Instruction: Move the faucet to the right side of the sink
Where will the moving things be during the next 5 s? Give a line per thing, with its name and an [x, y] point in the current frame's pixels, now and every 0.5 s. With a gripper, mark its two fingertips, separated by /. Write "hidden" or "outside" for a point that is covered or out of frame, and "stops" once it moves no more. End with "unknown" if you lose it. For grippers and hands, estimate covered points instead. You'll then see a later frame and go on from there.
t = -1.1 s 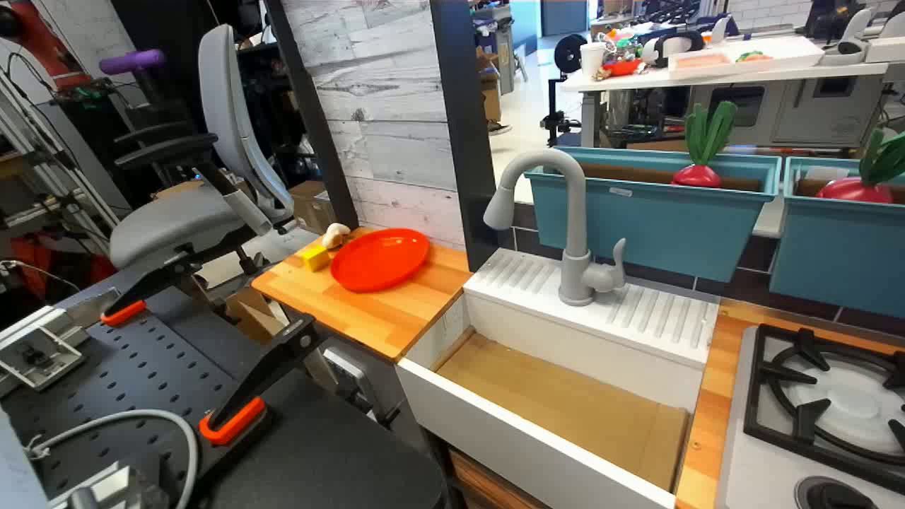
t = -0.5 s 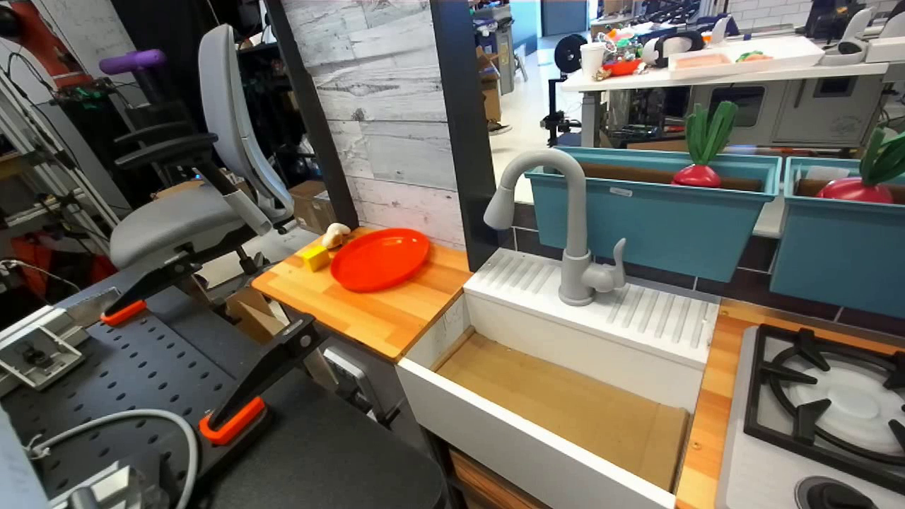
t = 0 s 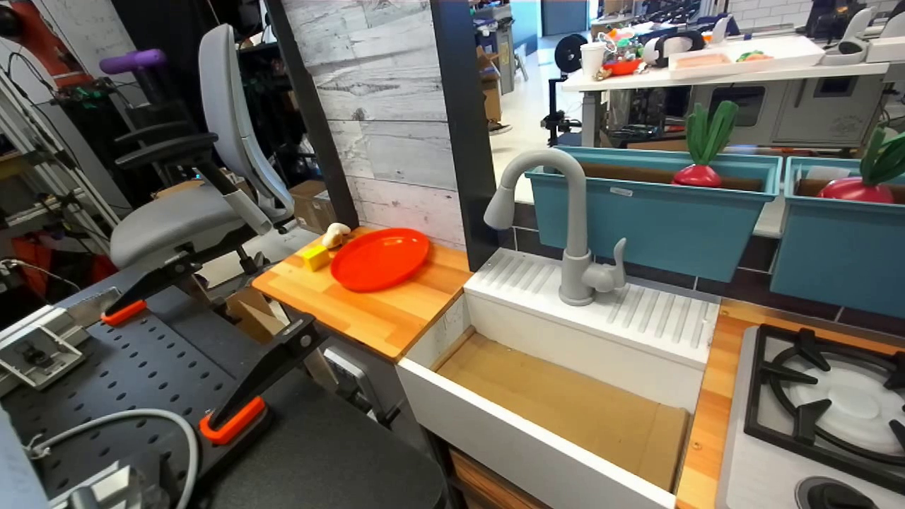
gray toy faucet: [556, 223] [556, 223] [556, 223] [556, 223] [556, 223] [556, 224] [557, 226] [561, 228] [567, 232] stops
gripper: outside [447, 39]/[416, 21] [520, 106]/[503, 70] [528, 143]/[518, 105] [509, 182]/[503, 145] [506, 199]/[501, 175] [523, 191]/[520, 183] [530, 198]/[521, 190] [549, 209]/[533, 203] [574, 212]/[544, 208] [623, 205]/[540, 203]

